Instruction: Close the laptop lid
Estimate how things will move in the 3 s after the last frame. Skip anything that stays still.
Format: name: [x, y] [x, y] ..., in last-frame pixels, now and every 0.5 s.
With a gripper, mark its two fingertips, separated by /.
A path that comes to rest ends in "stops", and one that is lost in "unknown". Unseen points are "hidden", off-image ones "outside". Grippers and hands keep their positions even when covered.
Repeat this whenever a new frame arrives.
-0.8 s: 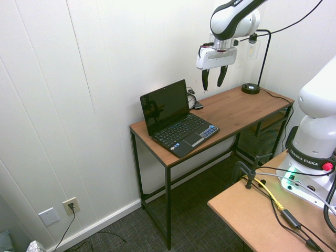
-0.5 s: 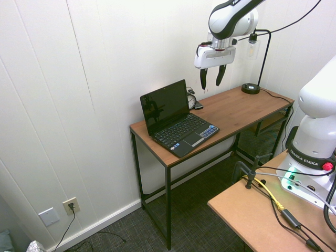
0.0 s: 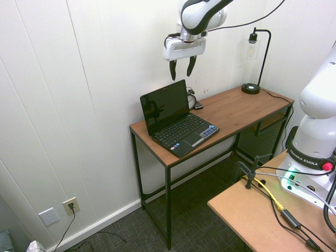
black laptop: [177, 120] [177, 120] [177, 120] [177, 120] [178, 120] [180, 124] [184, 130]
robot gripper: [174, 80]/[188, 76] [160, 87]/[173, 83] [148, 92]/[159, 88] [153, 93]/[158, 91] [159, 95]/[161, 94] [170, 104]/[172, 103] [182, 115]/[184, 115]

